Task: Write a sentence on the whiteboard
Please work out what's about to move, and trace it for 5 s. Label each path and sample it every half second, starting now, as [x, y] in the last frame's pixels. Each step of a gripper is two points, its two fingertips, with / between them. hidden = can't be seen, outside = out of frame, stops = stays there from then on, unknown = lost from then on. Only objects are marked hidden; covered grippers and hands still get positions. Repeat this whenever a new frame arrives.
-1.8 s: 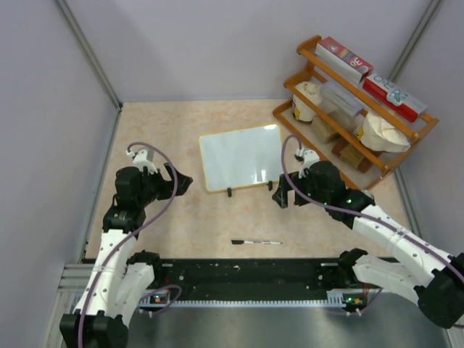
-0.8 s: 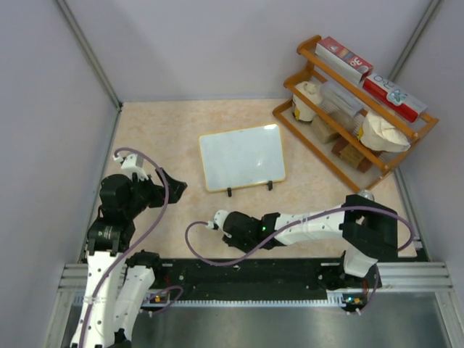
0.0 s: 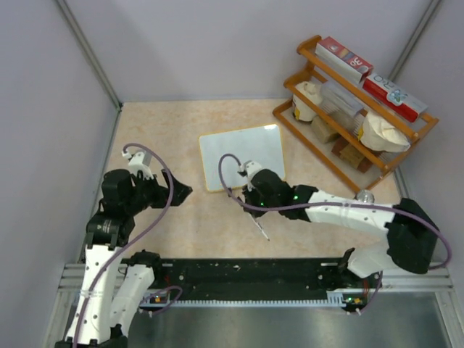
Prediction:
white marker with black cap: [254, 218] [263, 194] [273, 192] [278, 191] [272, 191] [265, 198] [262, 207] [261, 207] [262, 207] [279, 195] [293, 188]
robot's left gripper: [170, 190]/[191, 188] [240, 199]/[255, 206] [276, 203]/[283, 209] [281, 209]/[282, 209] [273, 208]/[274, 208] [260, 217]/[260, 218] [256, 225]/[256, 226] [255, 227]/[255, 227] [249, 215]/[254, 229] [214, 193]/[236, 200] [217, 203]/[235, 203]
robot's right gripper: [245, 208]/[245, 208] [266, 179]/[266, 179] [277, 177]/[277, 177] [281, 175]/[282, 175] [269, 186]/[286, 183] [263, 205]/[269, 194] [261, 212]/[262, 207] [256, 209]/[257, 207] [257, 208]/[257, 207] [270, 197]/[271, 196] [293, 185]/[294, 185]

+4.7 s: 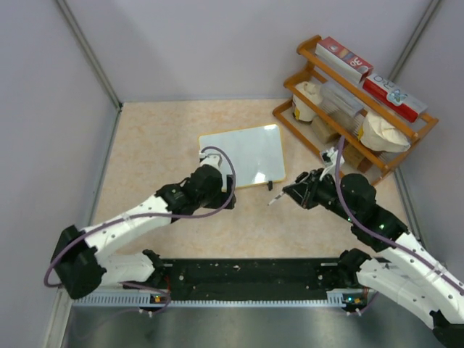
white marker with black cap: [288, 189] [298, 188] [299, 188] [298, 188] [295, 190] [295, 191] [296, 192] [297, 194] [298, 198] [297, 209] [296, 214]
yellow-framed whiteboard: [243, 158] [243, 158] [243, 158] [244, 158] [244, 167] [246, 185] [247, 191] stops
robot's left gripper: [211, 198]/[234, 199] [223, 203]/[237, 203] [227, 197]/[238, 196] [231, 193]/[231, 193] [232, 204]/[233, 204] [230, 227]/[233, 227] [231, 239]/[245, 239] [231, 235]/[255, 239] [220, 202]/[240, 201] [216, 204]/[233, 202] [211, 208]/[227, 210]
robot's right gripper: [285, 187]/[286, 187] [295, 186]/[296, 186] [295, 186]/[297, 186] [294, 187]/[295, 187] [293, 188]/[294, 188] [293, 190]/[294, 190] [293, 191]/[294, 191] [295, 192]/[296, 191] [295, 197]/[296, 197] [293, 205]/[295, 205] [294, 216]/[295, 215]

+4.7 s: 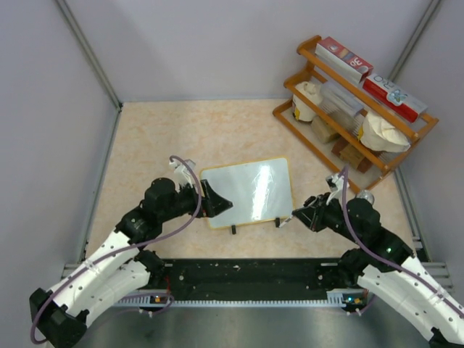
white marker with black cap: [297, 212] [296, 215] [293, 214] [287, 208] [280, 194] [275, 181] [272, 174] [273, 172] [276, 170] [279, 171] [281, 171]
yellow-framed whiteboard: [248, 193] [248, 193] [248, 193] [248, 193] [248, 193] [248, 193] [248, 193] [249, 194] [258, 194] [266, 193] [263, 194]
robot's left gripper: [215, 203]/[231, 203] [211, 210]/[226, 212] [207, 212]/[224, 213] [194, 200]/[214, 197] [191, 189]/[205, 185] [200, 182]/[210, 182] [206, 184]/[211, 186] [210, 188]/[210, 188] [218, 190]/[218, 190] [231, 189]/[231, 189] [224, 192]/[224, 192]
robot's right gripper: [294, 211]/[295, 211] [293, 216]/[294, 216] [291, 214]/[293, 213] [282, 208]/[283, 207] [277, 194]/[278, 193] [276, 176]/[277, 176] [268, 173]/[268, 173] [270, 171]/[271, 170] [273, 169]/[274, 168] [276, 170]/[278, 169] [277, 171]/[278, 170]

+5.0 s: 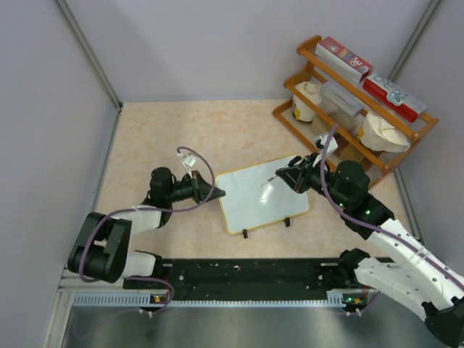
white marker with black cap: [281, 171] [265, 174] [252, 176] [246, 176] [242, 180] [241, 176] [240, 170] [242, 174] [245, 176] [247, 179] [248, 179]
robot's right gripper: [277, 170]/[278, 170] [260, 174]/[261, 174] [249, 174]/[250, 173] [241, 175]/[242, 174] [237, 180]/[238, 179] [237, 177]/[238, 176] [236, 169]/[237, 168] [239, 171]/[240, 170] [242, 176]/[243, 175] stops

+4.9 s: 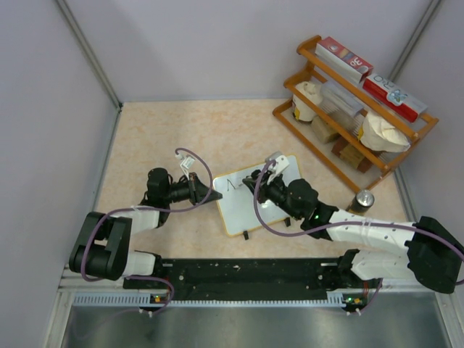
white marker with black cap: [248, 180] [247, 175] [247, 171] [249, 169] [249, 171] [250, 172] [252, 173] [252, 173] [252, 174] [254, 175] [256, 173]
robot's right gripper: [244, 179]/[245, 178] [245, 175]/[246, 174] [242, 169]/[244, 168] [246, 167]/[247, 166] [246, 172]/[247, 171] [246, 174]/[247, 173] [250, 170]/[251, 169] [249, 170]/[250, 169] [248, 172]/[249, 172] [251, 174]/[252, 174] [253, 172]/[254, 172]

